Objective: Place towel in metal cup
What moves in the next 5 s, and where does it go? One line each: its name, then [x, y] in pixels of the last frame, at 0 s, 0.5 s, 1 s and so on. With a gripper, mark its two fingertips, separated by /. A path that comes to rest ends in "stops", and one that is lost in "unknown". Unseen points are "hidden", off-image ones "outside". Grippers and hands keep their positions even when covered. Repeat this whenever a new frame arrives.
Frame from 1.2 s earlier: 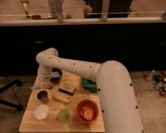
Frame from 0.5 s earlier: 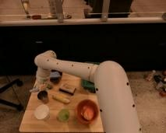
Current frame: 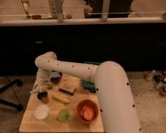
light blue towel: [36, 91] [34, 90] [33, 89] [33, 89] [32, 91] [32, 91] [33, 90] [33, 89] [34, 90] [36, 92] [38, 91]
robot's right gripper: [40, 91]/[39, 90] [39, 91]/[38, 90] [38, 90]/[37, 89] [37, 92]/[37, 91] [36, 94]/[35, 93] [37, 94]/[36, 93] [37, 93]/[36, 91] [37, 92]/[36, 91] [38, 93]/[38, 91] [40, 94]/[40, 93] [42, 94]/[41, 93]

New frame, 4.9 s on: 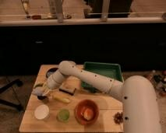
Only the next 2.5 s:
light blue towel: [38, 91] [38, 91] [38, 91] [38, 91] [39, 93] [39, 95]
robot's right gripper: [42, 94]/[41, 93] [42, 94]/[42, 92] [42, 94]/[41, 92] [44, 99]/[40, 88] [46, 101]/[39, 85] [46, 101]/[39, 85]

